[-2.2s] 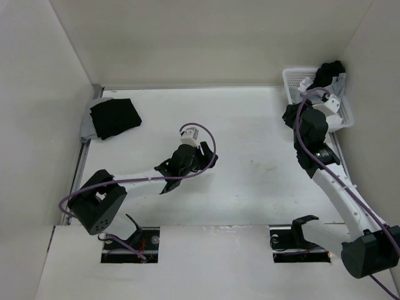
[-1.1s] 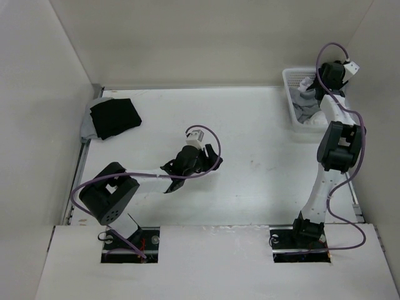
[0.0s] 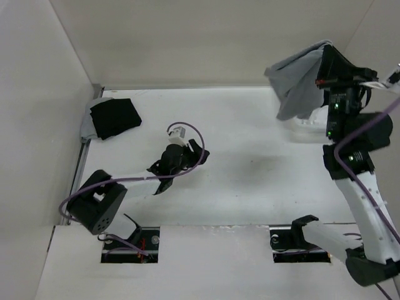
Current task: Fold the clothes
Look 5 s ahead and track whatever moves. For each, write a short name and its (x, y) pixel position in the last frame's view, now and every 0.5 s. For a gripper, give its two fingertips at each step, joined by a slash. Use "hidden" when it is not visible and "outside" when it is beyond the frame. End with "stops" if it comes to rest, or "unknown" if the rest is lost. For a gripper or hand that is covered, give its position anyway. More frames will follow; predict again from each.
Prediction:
gray tank top: (300, 80) (245, 139) (218, 152) (218, 150) (218, 150) (218, 150) (218, 150) (214, 154) (209, 157) (207, 155) (211, 123)
robot's left gripper: (198, 153)/(208, 151) (161, 143)/(169, 138) (163, 162)/(171, 158) (194, 176)/(203, 175) (201, 173)/(207, 172) (198, 173)/(205, 171) (200, 174)/(205, 173) (203, 176)/(204, 175) (179, 143)/(181, 143) (141, 98)/(142, 98) (164, 82)/(166, 81)
robot's right gripper: (327, 44)/(327, 44) (233, 88)/(233, 88) (228, 115)/(233, 116) (240, 177)/(246, 178) (233, 184)/(240, 186) (231, 185)/(236, 187) (233, 187)/(237, 188) (235, 186)/(235, 186) (242, 159)/(242, 159) (283, 107)/(283, 107) (267, 83)/(267, 83)

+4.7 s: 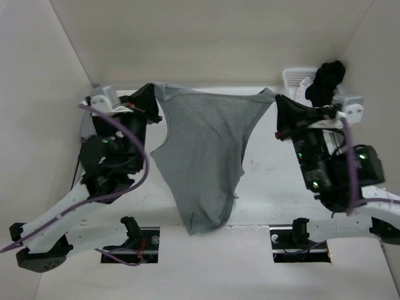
gray tank top: (207, 150) (213, 108) (211, 104) (217, 118) (218, 134) (217, 141) stops
robot's left gripper: (151, 83)/(153, 83) (149, 63)/(151, 63) (109, 45)/(111, 44) (142, 42)/(145, 42) (158, 71)/(167, 69) (183, 140)/(186, 140) (181, 176)/(189, 177) (182, 181)/(187, 181) (181, 179)/(183, 178) stops
robot's right gripper: (276, 91)/(276, 91) (280, 66)/(280, 66) (318, 43)/(318, 43) (285, 26)/(285, 26) (243, 59)/(249, 61) (233, 120)/(233, 120) (240, 170)/(242, 170) (241, 176)/(243, 176) (239, 190)/(244, 191) (237, 194)/(241, 195) (238, 194)/(238, 194)

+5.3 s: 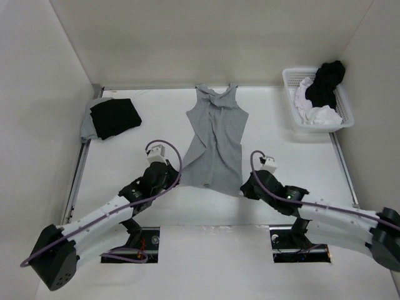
gray tank top: (216, 141) (205, 138) (199, 143) (200, 107) (197, 91) (194, 132) (193, 147) (193, 133) (193, 126) stops
robot's left gripper: (178, 173)/(180, 173) (120, 117)/(121, 117) (96, 78)/(97, 77) (143, 68)/(144, 67) (124, 49)/(126, 48) (141, 149)/(142, 148) (142, 168)/(143, 167) (147, 105)/(148, 103) (147, 131)/(151, 125) (148, 154)/(152, 146) (150, 151)/(151, 148)
robot's right gripper: (241, 187)/(241, 187) (286, 122)/(286, 122) (292, 66)/(292, 66) (255, 51)/(255, 51) (278, 38)/(278, 38) (246, 165)/(246, 165) (239, 194)/(239, 194) (237, 98)/(237, 98) (238, 119)/(238, 119) (234, 147)/(236, 148) (232, 151)/(236, 154)

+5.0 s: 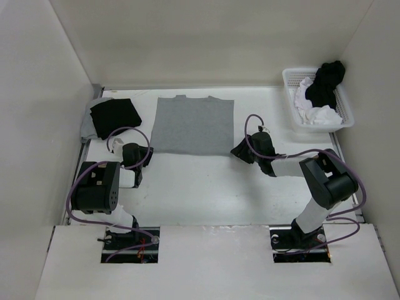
gray tank top: (193, 126) (193, 126) (193, 126) (193, 131) (193, 148) (197, 152) (200, 157) (202, 164) (203, 171) (204, 174) (204, 176)
robot's left gripper: (150, 151)/(151, 148) (150, 150)/(151, 149) (150, 150)/(151, 149) (151, 150)/(151, 148) (127, 127)/(128, 126) (149, 135)/(150, 134) (155, 123)/(156, 122) (156, 150)/(157, 149) (154, 170)/(155, 169) (150, 181)/(153, 177) (163, 172)/(166, 169)
robot's right gripper: (232, 151)/(236, 154) (230, 152)/(234, 155) (230, 152)/(232, 154) (233, 154)/(233, 154) (259, 148)/(259, 148) (254, 138)/(254, 138) (243, 125)/(243, 125) (251, 153)/(251, 153) (251, 179)/(251, 179) (250, 188)/(254, 191) (248, 177)/(253, 180)

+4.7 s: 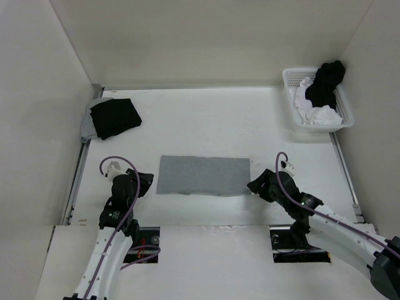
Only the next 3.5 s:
gray tank top: (204, 176) (204, 176) (209, 175) (216, 172) (207, 174) stops
robot's left gripper: (148, 179)/(152, 175) (166, 169)/(170, 167) (173, 165)/(177, 163) (173, 157)/(177, 155) (158, 149)/(160, 147) (174, 161)/(178, 158) (163, 168)/(170, 164) (159, 171)/(166, 167)
robot's right gripper: (248, 185)/(255, 189) (247, 178)/(249, 179) (251, 171)/(251, 171) (233, 153)/(233, 153) (183, 174)/(186, 173) (212, 172)/(212, 172) (253, 142)/(257, 145) (256, 145)/(262, 149)

